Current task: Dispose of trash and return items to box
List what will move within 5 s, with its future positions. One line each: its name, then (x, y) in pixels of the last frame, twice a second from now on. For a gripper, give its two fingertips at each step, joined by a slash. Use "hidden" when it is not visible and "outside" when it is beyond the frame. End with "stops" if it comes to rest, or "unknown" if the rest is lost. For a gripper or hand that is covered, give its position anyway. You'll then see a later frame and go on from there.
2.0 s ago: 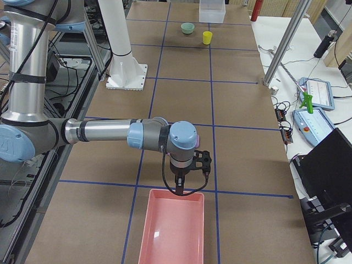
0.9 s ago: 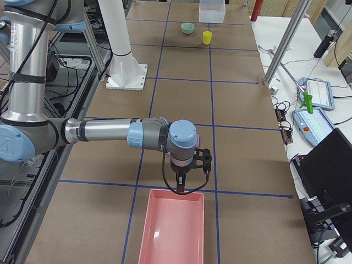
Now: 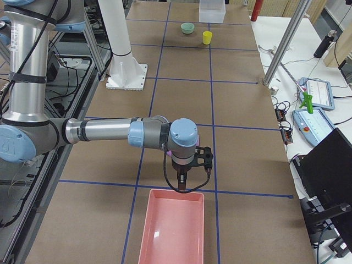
yellow cup: (207, 37) (207, 37) (207, 37) (207, 37) (207, 37) (207, 37) (207, 37) (207, 30) (207, 24) (208, 17) (210, 10)
right gripper: outside outside outside (207, 15)/(206, 13) (206, 22)/(206, 20) (206, 29)/(205, 26) (205, 35)/(205, 33) (205, 28)/(205, 26) (206, 21)/(206, 19) (206, 16)/(206, 14) outside

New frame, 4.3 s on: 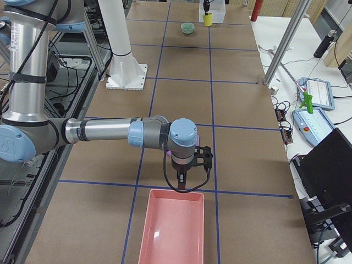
yellow cup: (207, 19) (209, 12) (211, 5) (212, 1) (211, 4) (210, 7) (209, 9) (208, 11) stops
right gripper: (206, 16)/(206, 14) outside outside outside outside (209, 5)/(209, 4) (208, 7)/(209, 5) (207, 9)/(208, 7) (207, 9)/(208, 7) outside outside

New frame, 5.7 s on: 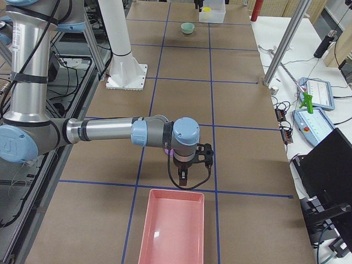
light green bowl: (188, 28) (188, 28) (188, 28) (188, 28) (186, 27) (187, 26) (200, 15) (213, 5) hidden hidden hidden
right gripper: (200, 12)/(199, 9) (196, 17)/(195, 14) (191, 22)/(191, 19) (186, 26)/(186, 24) (185, 26)/(185, 24) (184, 26)/(184, 24) outside outside outside outside outside

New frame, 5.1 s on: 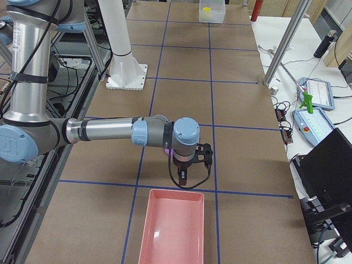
left gripper: (183, 185)/(183, 178) (183, 185)/(183, 177) (184, 183)/(184, 176) (185, 181)/(184, 174) (185, 179)/(185, 173) (185, 179)/(185, 172) (185, 179)/(185, 172) (185, 178)/(185, 172) (186, 177)/(185, 170) (188, 165)/(189, 160) (190, 154)/(192, 149)

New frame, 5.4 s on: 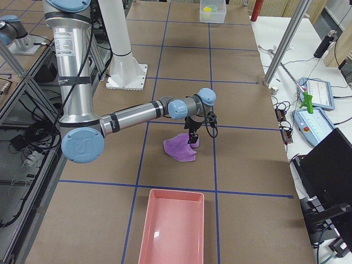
purple cloth: (181, 147) (184, 147) (188, 147) (191, 148) (193, 151) (194, 158) (186, 190) (179, 222) (174, 240) stops
left gripper: (191, 144)/(195, 140) (193, 143)/(196, 140) (194, 142)/(197, 139) (196, 142)/(198, 140) (197, 145)/(199, 143) (197, 151)/(199, 149) (193, 185)/(193, 181) (188, 218)/(187, 212) (186, 230)/(185, 223) (188, 210)/(188, 204) (190, 191)/(191, 184)

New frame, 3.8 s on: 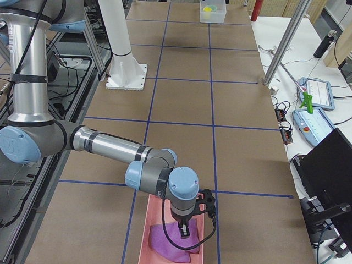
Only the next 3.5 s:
left gripper: (185, 238)/(184, 231) (187, 219)/(187, 212) (189, 199)/(190, 192) (188, 190)/(190, 184) (184, 190)/(187, 184) (180, 195)/(183, 188) stops

